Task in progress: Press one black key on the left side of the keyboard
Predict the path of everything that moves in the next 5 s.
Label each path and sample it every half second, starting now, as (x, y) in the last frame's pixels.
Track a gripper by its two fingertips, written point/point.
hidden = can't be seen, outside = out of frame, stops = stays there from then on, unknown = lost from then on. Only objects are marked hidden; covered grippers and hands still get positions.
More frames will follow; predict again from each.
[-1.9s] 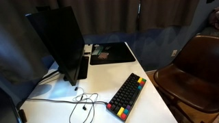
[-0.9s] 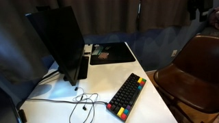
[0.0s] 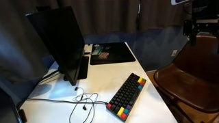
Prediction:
gripper: (193, 45)/(218, 51) (174, 55)/(198, 65) (142, 76)/(155, 92) (137, 78)/(148, 94) (131, 86)/(135, 101) (124, 98)/(123, 105) (117, 107)/(117, 107) (113, 108)/(113, 108) (111, 106)/(111, 107) stops

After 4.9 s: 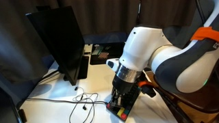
gripper: (111, 106)/(111, 106) (112, 105)/(112, 106) (112, 106)/(112, 106) (112, 106)/(112, 106) (112, 106)/(112, 106) (111, 105)/(111, 105) (109, 102)/(109, 102) (106, 92)/(106, 99) (113, 77)/(113, 91) (122, 62)/(124, 76) (133, 53)/(137, 67)

